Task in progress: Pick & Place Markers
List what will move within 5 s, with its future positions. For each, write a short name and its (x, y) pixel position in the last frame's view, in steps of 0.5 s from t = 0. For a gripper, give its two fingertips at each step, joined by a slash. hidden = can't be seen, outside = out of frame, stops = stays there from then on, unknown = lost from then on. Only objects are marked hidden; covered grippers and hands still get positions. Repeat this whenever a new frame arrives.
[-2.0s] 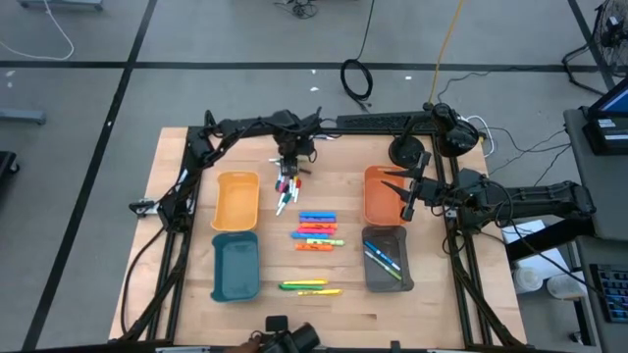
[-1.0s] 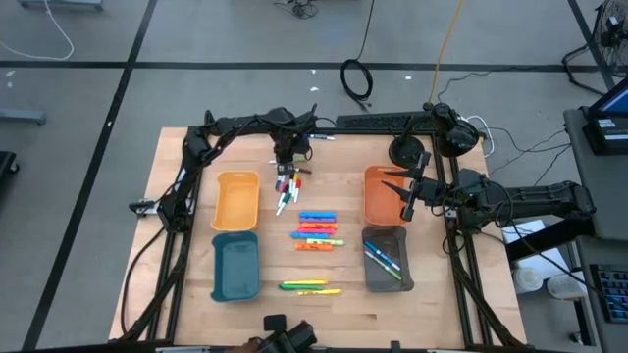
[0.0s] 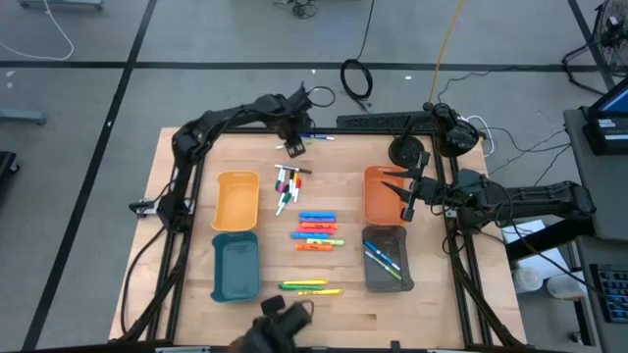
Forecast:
light green capped marker: (293, 145) (294, 144) (295, 146) (299, 142) (319, 137) (339, 162) (341, 167) (342, 167) (348, 175) (376, 210) (391, 246)
robot's left gripper: (293, 138)/(296, 145) (290, 146)/(292, 153) (286, 154)/(287, 157) (289, 151)/(290, 152) (310, 136)/(311, 137) (339, 162)/(339, 164) (341, 166)/(341, 168) (340, 168)/(339, 169) (344, 157)/(343, 170) (332, 170)/(333, 188) (337, 181)/(338, 197)
robot's right gripper: (384, 178)/(387, 171) (384, 178)/(386, 171) (384, 178)/(386, 171) (384, 178)/(386, 171) (383, 178)/(385, 172) (366, 174)/(369, 165) (349, 177)/(355, 159) (340, 167)/(343, 158) (344, 168)/(344, 166) (381, 216)/(381, 214) (389, 244)/(388, 242)

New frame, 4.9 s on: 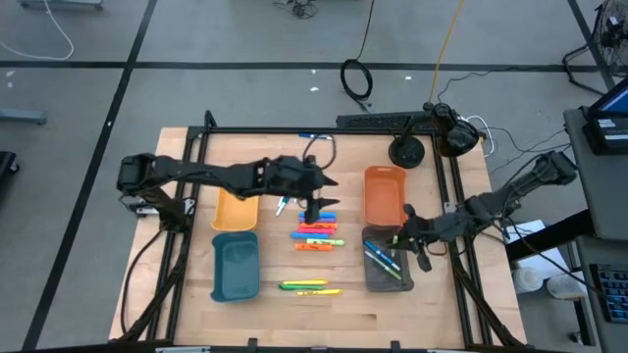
light green capped marker: (391, 244) (391, 254) (387, 257) (378, 266) stops
blue capped marker: (316, 136) (316, 136) (316, 136) (316, 136) (316, 136) (316, 136) (316, 143) (320, 152) (323, 159) stops
robot's left gripper: (338, 183)/(340, 199) (328, 176)/(330, 189) (325, 167)/(329, 180) (327, 138)/(330, 143) (337, 131)/(337, 131) (319, 132)/(319, 132) (312, 140)/(312, 140) (318, 143)/(321, 148) (321, 154)/(325, 162) (312, 162)/(314, 167) (310, 160)/(311, 164)
robot's right gripper: (389, 244)/(388, 242) (390, 252)/(388, 244) (388, 253)/(384, 237) (384, 208)/(388, 192) (383, 200)/(387, 187) stops

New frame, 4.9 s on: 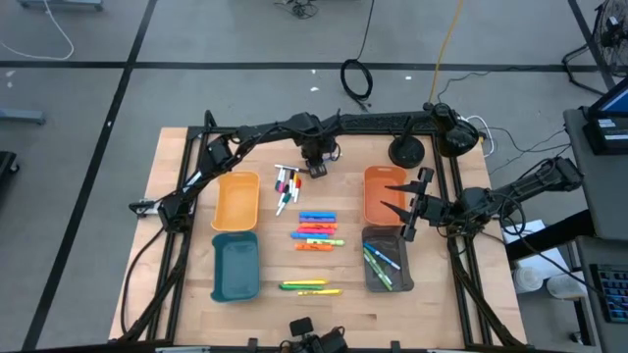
robot's left gripper: (310, 161)/(312, 164) (310, 160)/(311, 163) (312, 158)/(312, 158) (331, 159)/(333, 164) (325, 158)/(326, 166) (314, 157)/(314, 163) (322, 159)/(322, 165) (342, 125)/(340, 133) (309, 106)/(310, 115) (254, 122)/(257, 130) (253, 131)/(257, 139)
robot's right gripper: (385, 198)/(389, 185) (384, 198)/(388, 186) (384, 198)/(388, 186) (384, 198)/(388, 186) (385, 198)/(389, 185) (385, 192)/(390, 180) (383, 185)/(389, 173) (369, 156)/(374, 146) (337, 150)/(340, 142) (327, 171)/(329, 163) (325, 173)/(326, 166)

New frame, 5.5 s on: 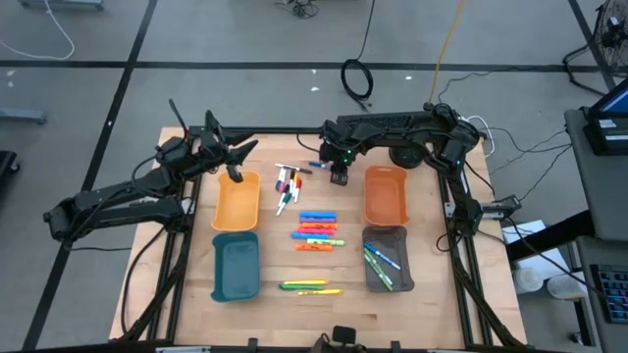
blue capped marker: (327, 166) (326, 166) (328, 167) (349, 191) (385, 235) (385, 252) stops
robot's left gripper: (254, 133)/(258, 140) (255, 133)/(258, 140) (255, 133)/(258, 140) (255, 133)/(258, 140) (255, 133)/(258, 140) (254, 132)/(257, 140) (255, 133)/(258, 140) (288, 142)/(292, 151) (295, 158)/(297, 172) (286, 156)/(289, 170) (290, 161)/(291, 174)
robot's right gripper: (336, 171)/(337, 165) (335, 169)/(336, 168) (332, 165)/(332, 164) (361, 192)/(361, 192) (407, 245)/(407, 245) (399, 266)/(400, 265) (382, 266)/(383, 260) (367, 231)/(365, 223) (363, 215)/(360, 206) (367, 200)/(365, 191) (367, 200)/(365, 190)

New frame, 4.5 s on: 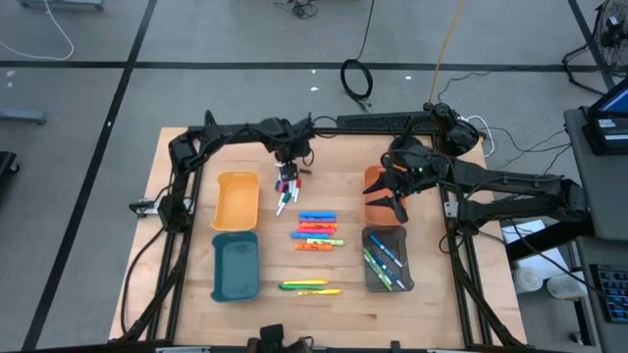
brown capped marker: (293, 169) (293, 169) (298, 164) (302, 160) (320, 150) (338, 157) (339, 157) (352, 172) (365, 186) (374, 211) (383, 239)
robot's left gripper: (286, 156)/(289, 170) (290, 161)/(291, 174) (289, 170)/(289, 176) (289, 168)/(289, 169) (317, 151)/(317, 152) (338, 157)/(338, 158) (338, 157)/(338, 159) (343, 148)/(343, 153) (334, 121)/(338, 141) (310, 128)/(312, 148) (279, 142)/(284, 162)
robot's right gripper: (367, 200)/(365, 191) (367, 200)/(365, 190) (367, 200)/(365, 191) (367, 199)/(365, 190) (362, 172)/(364, 163) (348, 158)/(352, 147) (335, 159)/(338, 148) (344, 150)/(344, 148) (357, 171)/(357, 170) (395, 234)/(394, 233) (391, 249)/(390, 247)

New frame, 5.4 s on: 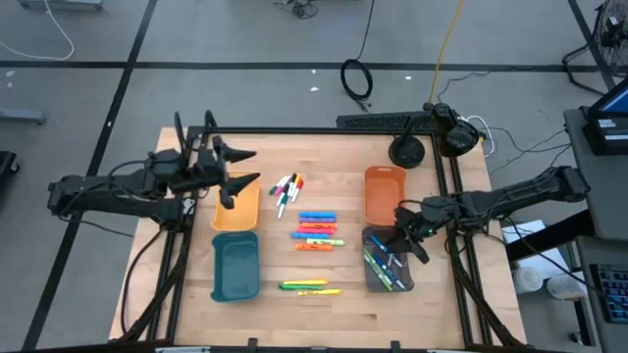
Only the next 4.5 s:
robot's right gripper: (386, 250)/(384, 244) (391, 252)/(384, 244) (406, 248)/(397, 237) (405, 248)/(396, 237) (405, 248)/(396, 237) (405, 248)/(396, 237) (405, 248)/(396, 237) (405, 248)/(396, 237) (402, 242)/(393, 231) (383, 224)/(379, 213)

